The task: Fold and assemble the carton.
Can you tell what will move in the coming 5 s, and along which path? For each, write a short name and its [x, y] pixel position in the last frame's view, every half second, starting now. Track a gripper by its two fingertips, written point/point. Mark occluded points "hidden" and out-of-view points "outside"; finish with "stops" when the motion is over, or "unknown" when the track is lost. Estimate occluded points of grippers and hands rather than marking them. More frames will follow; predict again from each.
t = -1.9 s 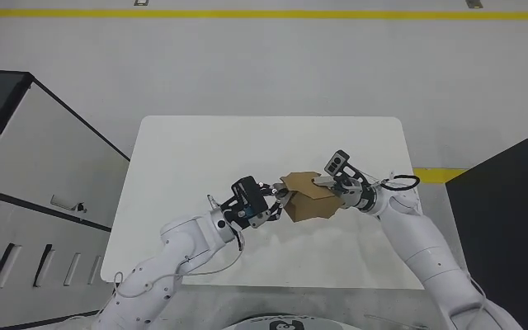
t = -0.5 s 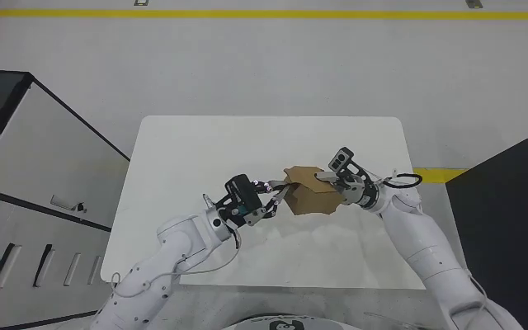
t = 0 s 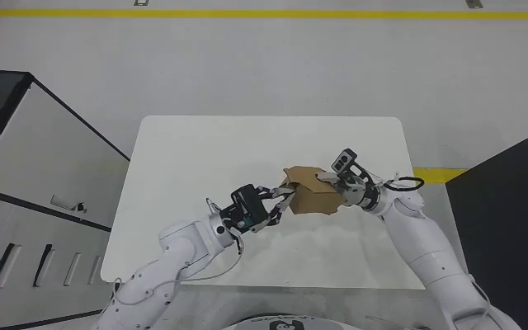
robot's left gripper: [296, 190]/[296, 190] [298, 191]/[298, 191] [295, 189]/[295, 190] [293, 185]/[293, 185] [293, 184]/[293, 184] [297, 186]/[297, 186] [301, 188]/[301, 189] [302, 190]/[302, 191] [290, 181]/[290, 182] [284, 176]/[284, 177] [291, 182]/[291, 183]

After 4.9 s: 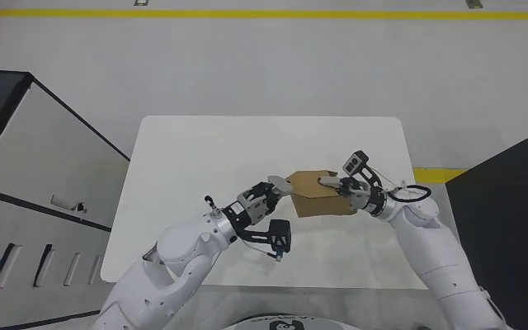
brown cardboard carton: [320, 194] [320, 194] [318, 193] [318, 192] [318, 195] [320, 196] [323, 198] [325, 199] [328, 196] [333, 191] [333, 184]
robot's left gripper: [289, 181]/[290, 181] [299, 188]/[299, 189] [300, 188]/[300, 188] [302, 191]/[302, 192] [306, 195]/[306, 195] [311, 197]/[311, 197] [305, 193]/[305, 193] [311, 200]/[311, 200] [307, 192]/[307, 193] [300, 185]/[301, 185] [288, 176]/[288, 177]
robot's right gripper: [316, 184]/[316, 184] [318, 183]/[318, 184] [319, 185]/[319, 185] [321, 184]/[321, 184] [319, 189]/[319, 189] [318, 192]/[318, 192] [329, 192]/[328, 192] [329, 191]/[328, 192] [333, 187]/[333, 188] [341, 181]/[340, 181] [342, 174]/[342, 175]

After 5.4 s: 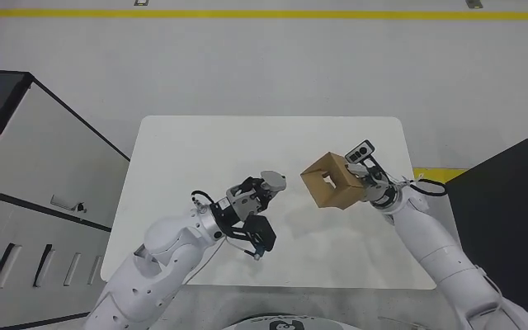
brown cardboard carton: [333, 181] [329, 177] [328, 177] [328, 177] [323, 173] [316, 168] [308, 163] [304, 160] [290, 166] [279, 172] [281, 176]
robot's left gripper: [285, 176]/[285, 177] [267, 167]/[267, 168] [263, 174]/[263, 175] [226, 151]/[249, 189] [208, 147]/[239, 195] [208, 147]/[239, 195] [208, 147]/[239, 195] [197, 149]/[225, 198] [185, 151]/[210, 200] stops
robot's right gripper: [342, 171]/[341, 172] [334, 168]/[333, 169] [332, 169]/[332, 169] [332, 169]/[332, 169] [314, 166]/[314, 166] [303, 177]/[303, 177] [300, 177]/[300, 176] [296, 179]/[296, 178] [286, 186]/[286, 185] [279, 189]/[279, 188] [279, 191]/[279, 190]

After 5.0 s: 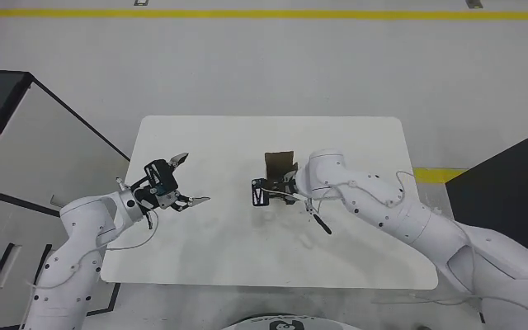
robot's right gripper: [279, 191]/[279, 190] [279, 191]/[279, 190] [279, 193]/[278, 191] [278, 198]/[276, 175] [281, 202]/[278, 164] [283, 206]/[279, 159] [282, 207]/[280, 159] [285, 209]/[281, 161] [288, 201]/[284, 157] [282, 176]/[281, 176] [278, 179]/[278, 179]

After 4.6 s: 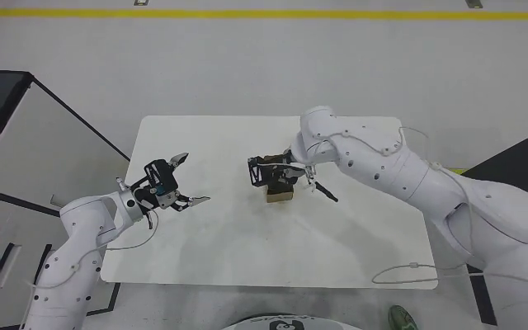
robot's right gripper: [281, 176]/[281, 176] [277, 180]/[277, 179] [276, 181]/[276, 181] [275, 183]/[275, 183] [277, 185]/[277, 184] [277, 186]/[277, 185] [277, 188]/[277, 187] [274, 179]/[274, 179] [277, 184]/[277, 184] [274, 185]/[274, 184] [270, 175]/[270, 175]

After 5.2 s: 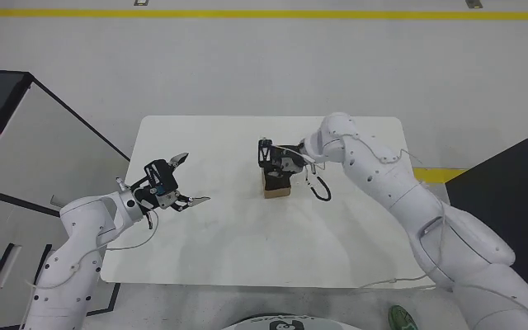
robot's left gripper: [185, 151]/[210, 201] [185, 151]/[210, 201] [185, 151]/[210, 201] [187, 151]/[212, 200] [208, 159]/[222, 187] [250, 174]/[251, 175] [258, 175]/[258, 175] [259, 175]/[259, 175] [266, 175]/[266, 175] [268, 176]/[268, 176] [270, 178]/[270, 179]
robot's right gripper: [271, 172]/[271, 172] [277, 172]/[277, 171] [287, 166]/[287, 166] [293, 163]/[293, 163] [299, 164]/[300, 163] [299, 169]/[299, 169] [292, 171]/[292, 171] [290, 169]/[290, 169] [288, 169]/[288, 169] [282, 173]/[282, 173] [281, 173]/[281, 173]

